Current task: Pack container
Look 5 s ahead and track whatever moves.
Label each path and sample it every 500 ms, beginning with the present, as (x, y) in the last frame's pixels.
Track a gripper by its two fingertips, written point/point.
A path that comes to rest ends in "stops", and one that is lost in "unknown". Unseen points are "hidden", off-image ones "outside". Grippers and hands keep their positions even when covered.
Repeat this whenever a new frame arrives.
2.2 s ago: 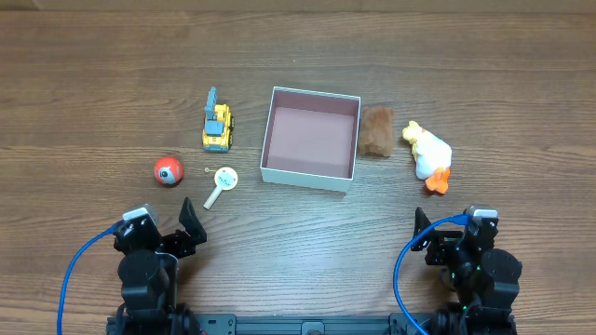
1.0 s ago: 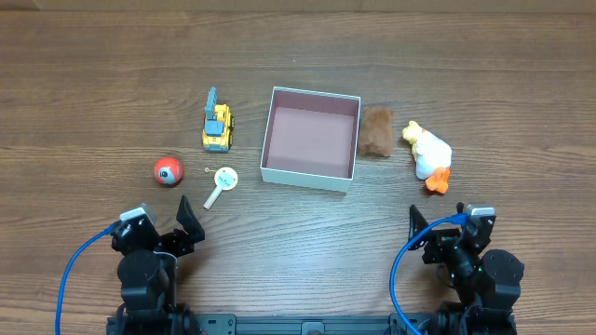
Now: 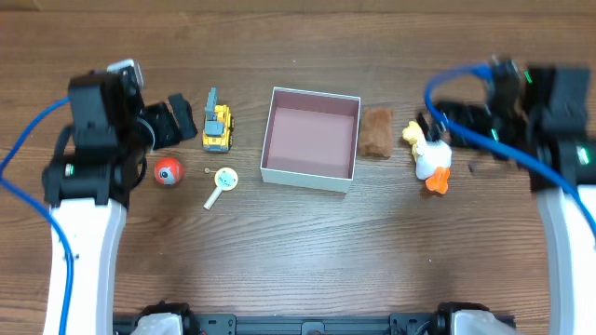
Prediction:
brown plush animal: (376, 131) (376, 131) (375, 135) (381, 139) (319, 119) (294, 126) (291, 135) stops
white and yellow plush duck: (429, 155) (429, 155) (429, 155) (429, 155) hidden hidden (429, 155) (429, 155) (430, 134) (381, 116) (333, 128)
robot's left gripper: (140, 122)/(189, 106) (153, 132)/(198, 116) (157, 136)/(201, 120) stops
robot's right gripper: (412, 109)/(458, 114) (377, 104)/(414, 112) (359, 121)/(391, 128) (375, 130)/(377, 130) (319, 96)/(321, 96) (273, 123)/(291, 127) (284, 110)/(326, 112) (436, 125)/(476, 142) (423, 166)/(436, 171) (369, 113)/(375, 115) (323, 134)/(344, 143)

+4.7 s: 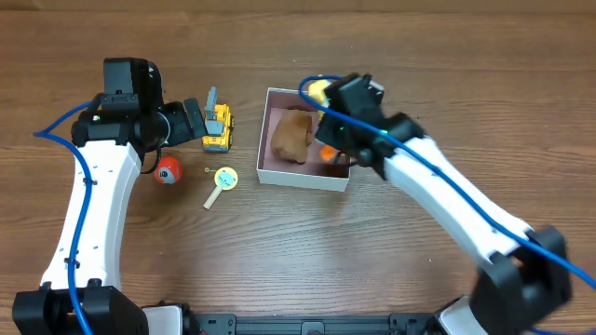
white and yellow plush duck: (331, 120) (334, 134) stops
yellow toy excavator: (217, 123) (217, 123) (217, 123) (217, 123) (215, 124) (218, 127) (264, 114) (311, 126) (315, 161) stops
robot's left gripper: (157, 136)/(201, 120) (157, 136)/(201, 120) (163, 135)/(206, 117) (188, 120)/(229, 117) (192, 127)/(227, 130) (211, 127)/(231, 129) (205, 89)/(228, 93) (309, 122)/(315, 144) (301, 133)/(311, 172) (254, 84)/(292, 120) (138, 163)/(181, 149)
robot's right gripper: (331, 127)/(336, 129) (314, 130)/(351, 138) (410, 93)/(459, 115) (463, 108)/(503, 142) (462, 110)/(503, 143) (461, 117)/(502, 150) (460, 121)/(501, 153) (460, 121)/(501, 154) stops

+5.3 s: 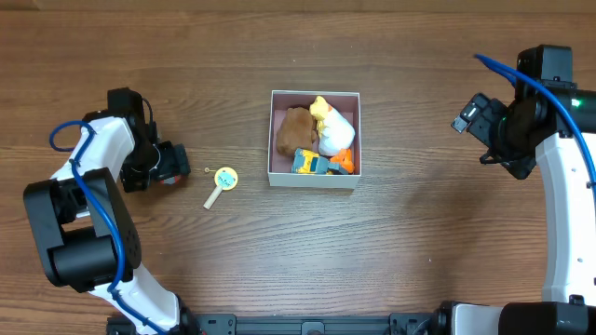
red toy ball: (169, 171) (173, 168) hidden hidden hidden (283, 149) (283, 151) (278, 159) stops
robot's left gripper: (150, 186)/(186, 173) (173, 169)/(187, 165) (306, 91)/(322, 103) (322, 138)/(334, 148) (281, 144)/(306, 162) (281, 135)/(289, 141) (290, 143)/(291, 143) (280, 142)/(294, 150) (157, 130)/(201, 130) (198, 186)/(221, 189) (210, 189)/(223, 193)

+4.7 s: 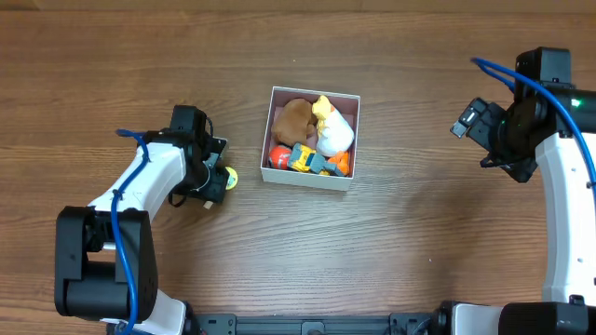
small rattle drum with wooden handle: (222, 184) (221, 178) (244, 166) (267, 154) (285, 146) stops
robot's left gripper: (202, 191)/(223, 195) (218, 188)/(219, 189) (225, 111)/(226, 112) (298, 139)/(300, 139) (271, 149)/(289, 155) (144, 104)/(204, 105) (99, 127)/(168, 121) (112, 119)/(177, 115) (129, 115)/(188, 112) (136, 116)/(193, 113) (137, 116)/(193, 113)
robot's right gripper: (458, 133)/(502, 163) (459, 132)/(502, 162) (458, 134)/(502, 164) (458, 135)/(502, 166) (458, 135)/(502, 166) (437, 100)/(484, 114) (470, 157)/(532, 151) (475, 161)/(540, 158) (444, 207)/(503, 202) (420, 208)/(469, 205) (418, 200)/(466, 197)

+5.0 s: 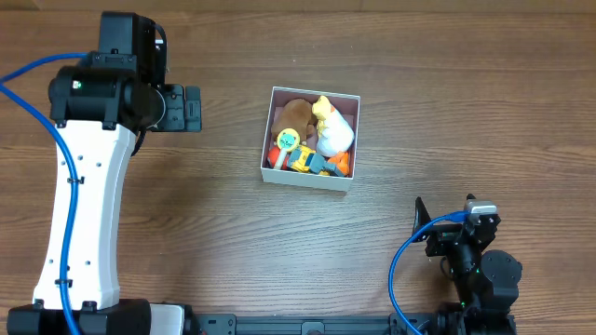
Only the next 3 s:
robot's left gripper: (137, 116)/(193, 113) (136, 116)/(193, 113) (114, 98)/(176, 92) (131, 188)/(185, 181) (143, 198)/(191, 189) stops

